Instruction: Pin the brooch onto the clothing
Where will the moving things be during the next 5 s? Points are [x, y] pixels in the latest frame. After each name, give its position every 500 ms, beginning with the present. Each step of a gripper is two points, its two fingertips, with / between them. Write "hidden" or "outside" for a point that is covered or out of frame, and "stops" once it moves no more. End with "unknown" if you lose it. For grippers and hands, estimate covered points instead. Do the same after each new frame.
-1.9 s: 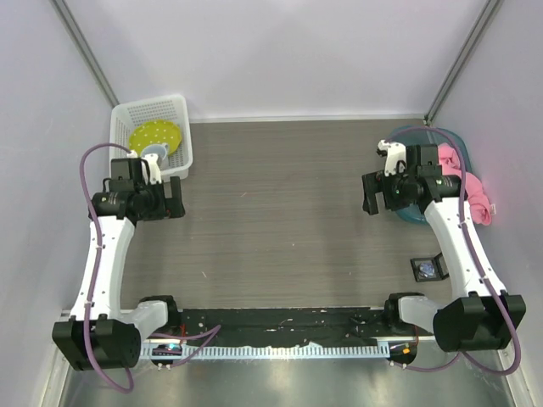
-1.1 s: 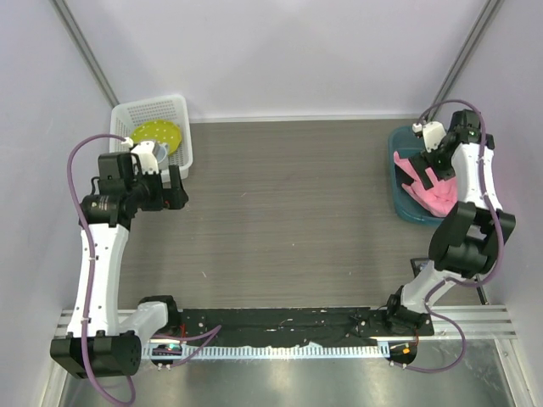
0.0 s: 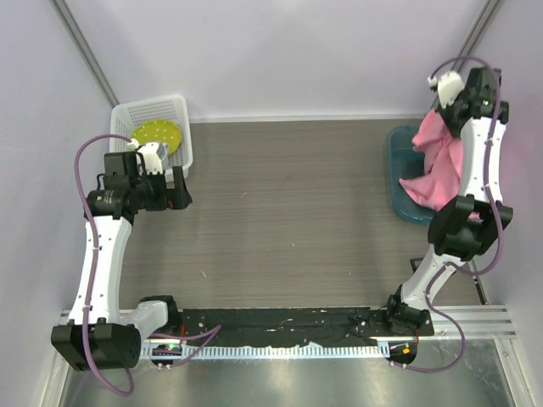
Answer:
pink t-shirt: [443, 168] [273, 116] [241, 263] [241, 265] [241, 265] [244, 259] [260, 225] [276, 193] [270, 242] [270, 242] [263, 257]
robot's left gripper: [160, 200]/[190, 198] [157, 200]/[185, 193] [153, 205]/[179, 202] [190, 239]/[208, 252] [171, 260]/[189, 274] [180, 263]/[180, 263] [172, 165]/[173, 165] [176, 229]/[177, 229] [169, 242]/[178, 265] [194, 208]/[208, 219] [170, 208]/[181, 211]
robot's right gripper: [456, 131]/[457, 130] [299, 78]/[300, 77] [320, 227]/[323, 196] [302, 242]/[310, 218] [285, 257]/[296, 235] [303, 239]/[303, 239] [344, 162]/[344, 162] [342, 247]/[342, 245] [345, 260]/[354, 239] [340, 211]/[354, 202] [287, 205]/[293, 198]

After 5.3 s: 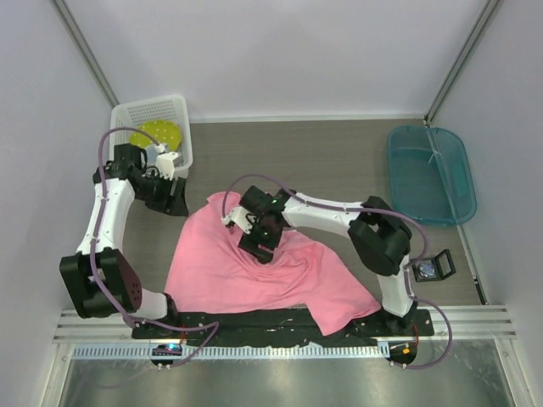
pink t-shirt: [259, 267] [259, 266] [259, 266] [259, 266] [272, 234] [278, 214] [268, 233] stops
robot's left gripper: [174, 208]/[189, 213] [240, 187]/[252, 200] [269, 210]/[276, 225] [261, 209]/[261, 209] [245, 173]/[245, 173] [188, 210]/[193, 215] [192, 234]/[196, 248] [201, 230]/[203, 241] [202, 229]/[204, 242] [199, 231]/[202, 244] [199, 234]/[201, 246]
robot's right gripper: [265, 259]/[272, 241] [334, 241]/[350, 228] [336, 261]/[347, 251] [332, 267]/[340, 262] [345, 199]/[345, 199] [337, 264]/[339, 240] [335, 257]/[337, 238] [318, 260]/[320, 249] [322, 264]/[326, 254] [325, 270]/[328, 262] [328, 268]/[328, 268]

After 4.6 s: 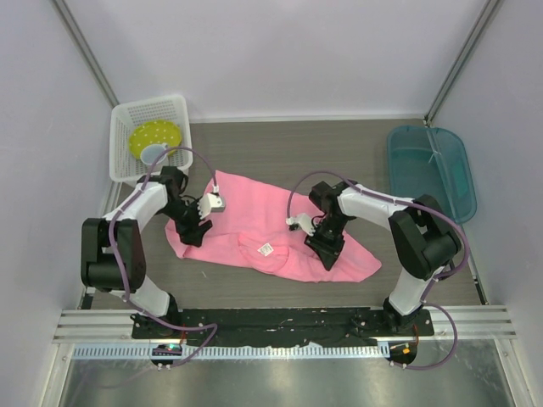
pink t-shirt: [268, 233] [268, 233] [268, 233] [268, 228] [275, 222] [274, 222] [273, 176] [280, 191] [287, 210] [282, 240] [284, 234]
robot's left gripper: [198, 231]/[201, 245] [200, 234]/[202, 246] [203, 240]/[203, 249] [202, 243]/[202, 243] [194, 223]/[194, 223] [192, 204]/[193, 204] [159, 131]/[159, 132] [107, 157]/[107, 158] [109, 122]/[110, 123] [208, 141]/[208, 141] [191, 152]/[216, 161]
robot's right gripper: [327, 269]/[328, 266] [328, 268]/[328, 268] [328, 268]/[328, 268] [328, 265]/[328, 265] [344, 214]/[344, 214] [342, 205]/[342, 205] [375, 105]/[375, 105] [450, 104]/[450, 104] [451, 86]/[451, 86] [352, 136]/[352, 136] [348, 158]/[371, 148]

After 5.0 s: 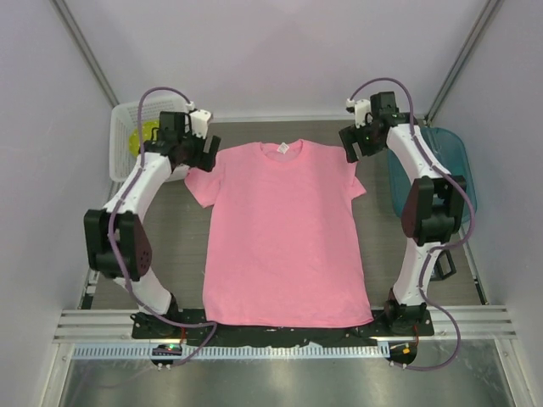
robot's left gripper: [191, 154]/[215, 163] [206, 196]/[221, 205] [207, 197]/[222, 206] [204, 199]/[213, 204] [204, 197]/[213, 202] [204, 196]/[213, 201] [207, 198]/[216, 202] stops
robot's right gripper: [348, 160]/[371, 150] [358, 184]/[365, 181] [354, 185]/[366, 182] [355, 185]/[366, 183] [359, 185]/[359, 185] [301, 199]/[310, 190] [342, 182]/[356, 175] [337, 191]/[346, 187] [336, 185]/[344, 181] [352, 180]/[352, 180] [376, 145]/[391, 136]

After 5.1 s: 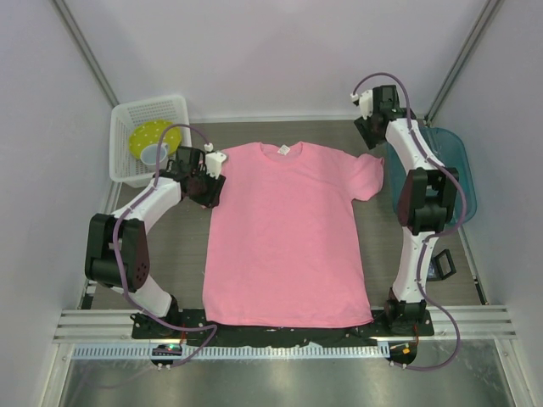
robot's right gripper: [372, 145]/[387, 136] [364, 188]/[378, 181] [365, 206]/[378, 200] [372, 185]/[372, 185] [365, 202]/[379, 197] [372, 192]/[372, 192] [357, 169]/[361, 166] [360, 191]/[384, 187] [359, 189]/[383, 189] [369, 190]/[388, 190] [365, 192]/[372, 191]

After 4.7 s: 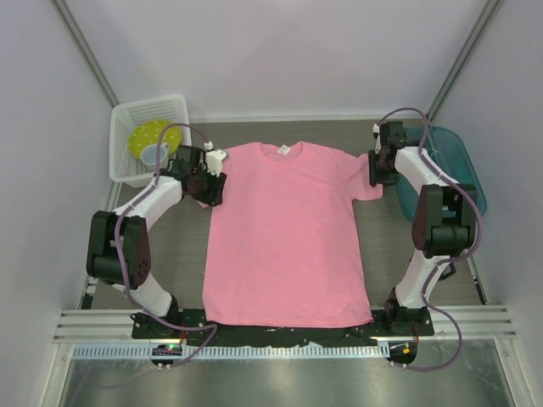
robot's left gripper: [212, 197]/[221, 201] [205, 196]/[211, 200] [200, 209]/[203, 210] [196, 186]/[212, 194] [185, 137]/[214, 154] [203, 182]/[224, 200] [215, 194]/[231, 212] stops
robot's right gripper: [373, 186]/[382, 186] [368, 195]/[374, 194] [370, 195]/[380, 192] [356, 183]/[380, 174] [361, 151]/[387, 131] [412, 280]/[422, 253] [426, 286]/[425, 260] [428, 275]/[426, 254] [426, 277]/[426, 256] [426, 276]/[426, 260] [424, 274]/[424, 260]

